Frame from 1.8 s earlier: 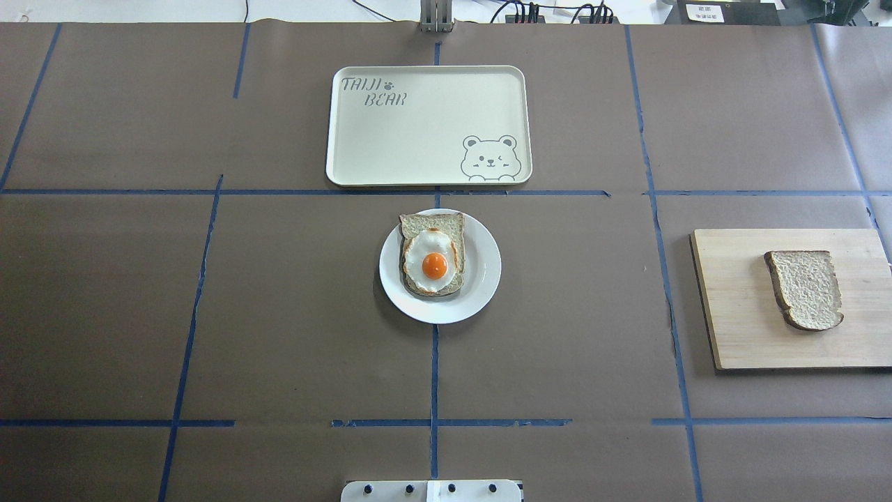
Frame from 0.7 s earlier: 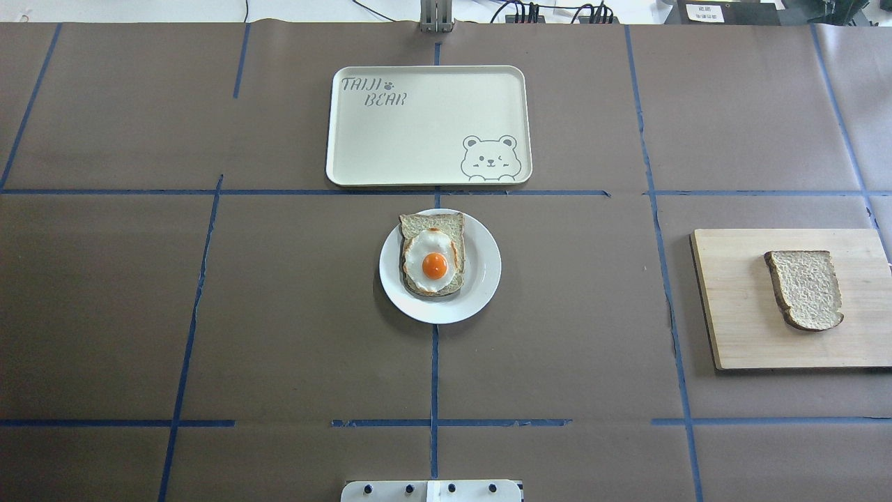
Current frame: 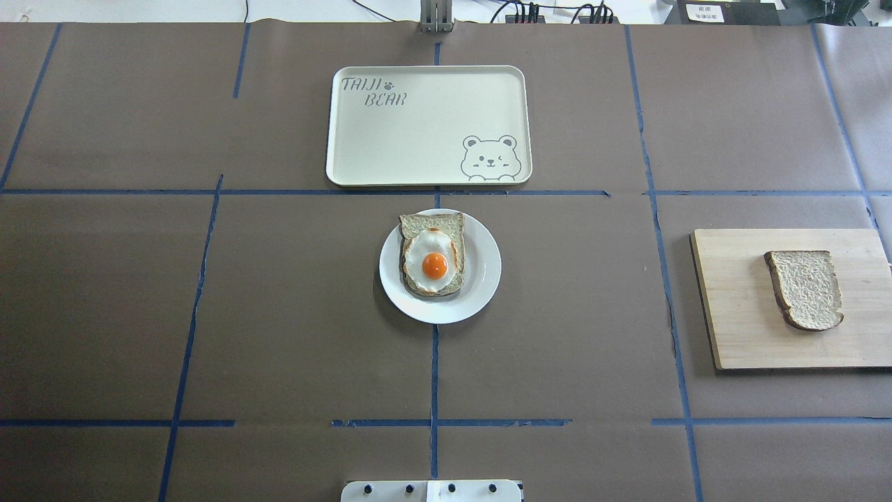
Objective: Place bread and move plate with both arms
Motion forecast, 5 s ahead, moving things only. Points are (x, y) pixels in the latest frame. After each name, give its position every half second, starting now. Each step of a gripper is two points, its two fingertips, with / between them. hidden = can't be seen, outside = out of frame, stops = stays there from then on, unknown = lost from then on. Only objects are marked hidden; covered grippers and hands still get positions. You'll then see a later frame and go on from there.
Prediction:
robot's right gripper: outside outside (864, 247)/outside (825, 270)/(870, 279) (817, 280)/(852, 286) (816, 281)/(846, 286) (818, 283)/(846, 287) (819, 284)/(847, 288) (820, 283)/(847, 288) (828, 286)/(836, 287) (826, 283)/(832, 284)

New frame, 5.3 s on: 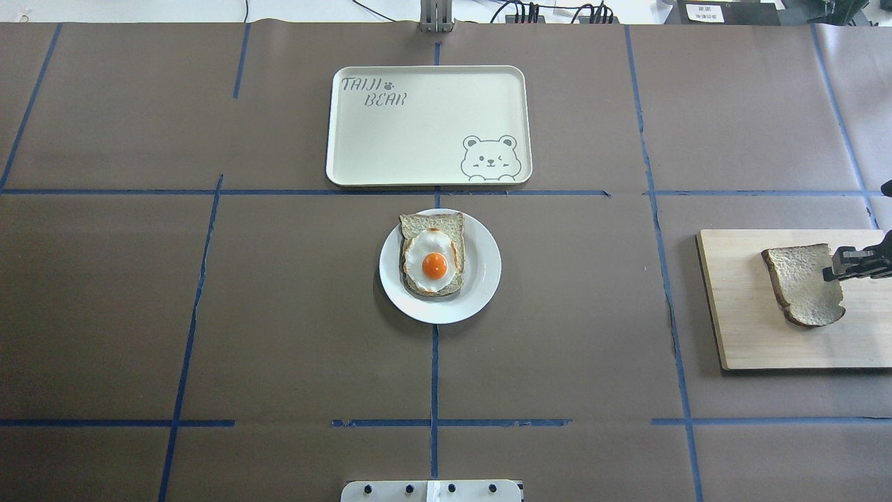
plain bread slice: (806, 283) (802, 273) (793, 239) (692, 195) (525, 174) (444, 238) (434, 261) stops
robot's left gripper: outside outside outside outside outside outside outside outside outside outside (90, 164)/(135, 162)
robot's right gripper: (823, 277)/(829, 277) (824, 264)/(827, 265) (827, 234)/(830, 234) (734, 157)/(736, 158) (544, 170)/(547, 172) (462, 237)/(466, 238) (458, 256)/(461, 257) (447, 238)/(469, 246) (486, 176)/(526, 197) (605, 111)/(647, 128) (700, 115)/(746, 121)

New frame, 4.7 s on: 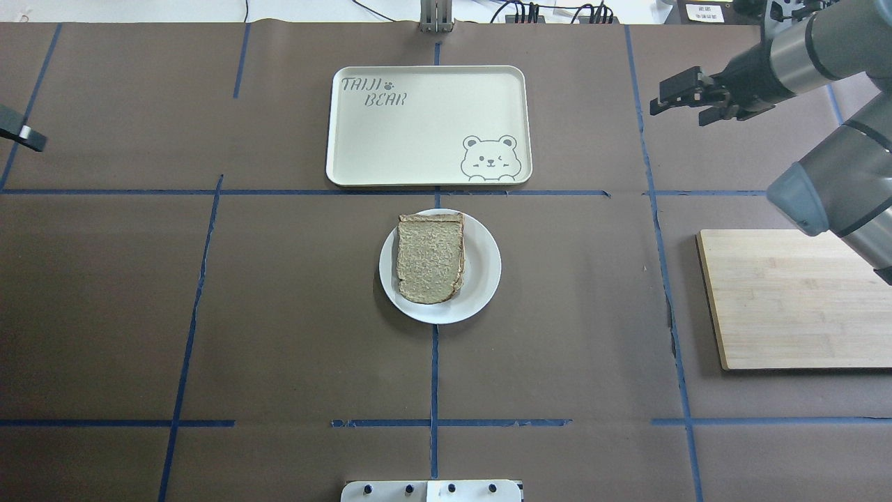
plain bread slice: (429, 259) (429, 259) (429, 259) (429, 259) (429, 259) (429, 259) (429, 259) (432, 257) (440, 251) (451, 243) (458, 229)
white round plate: (440, 266) (440, 266) (440, 266) (440, 266) (440, 266) (440, 266) (440, 266) (440, 266) (446, 261) (452, 254) (457, 241)
bread slice with fried egg: (432, 255) (432, 255) (432, 255) (432, 255) (432, 255) (432, 255) (432, 255) (432, 255) (437, 250) (444, 242) (448, 230)
robot's left gripper: outside/(44, 149) (156, 182)/(197, 175) (276, 228)/(309, 210) (335, 261)/(357, 244) (359, 268)/(374, 256) (366, 274)/(381, 263) (378, 280)/(393, 270) (389, 288)/(403, 279) (397, 288)/(407, 281) (410, 279)/(412, 277) (415, 260)/(417, 259)
robot's right gripper: (651, 110)/(695, 121) (735, 124)/(781, 127) (805, 177)/(851, 170) (871, 192)/outside (886, 192)/outside (887, 201)/outside (889, 202)/outside (891, 202)/outside (891, 202)/outside stops

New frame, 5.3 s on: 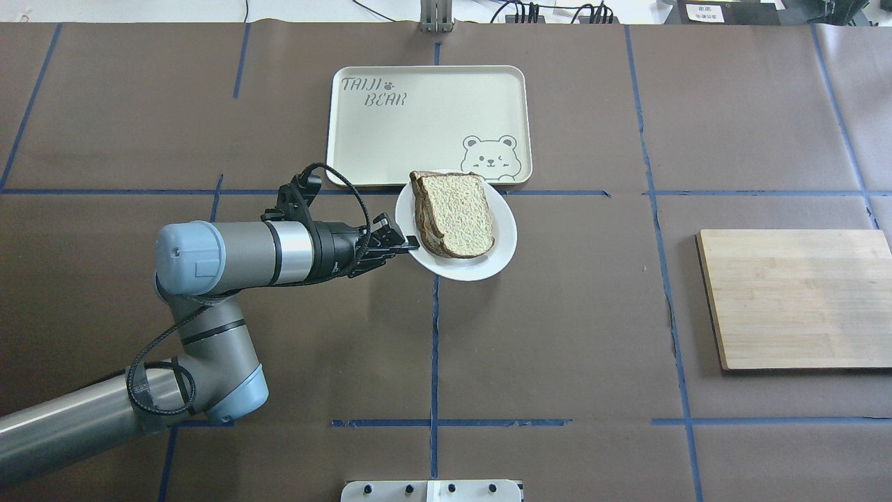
plain bread slice: (457, 213) (459, 146) (442, 118) (436, 112) (430, 104) (421, 107) stops
white round plate: (456, 226) (455, 158) (438, 130) (432, 123) (426, 114) (417, 114) stops
bread slice with fried egg: (446, 215) (441, 151) (425, 127) (420, 120) (413, 111) stops
robot's left gripper: (415, 243)/(417, 242) (425, 187)/(426, 185) (418, 166)/(418, 164) (417, 160)/(418, 158) (408, 146)/(409, 139) (377, 145)/(383, 111) (321, 159)/(343, 118) (207, 151)/(250, 121) (71, 149)/(136, 144) outside outside

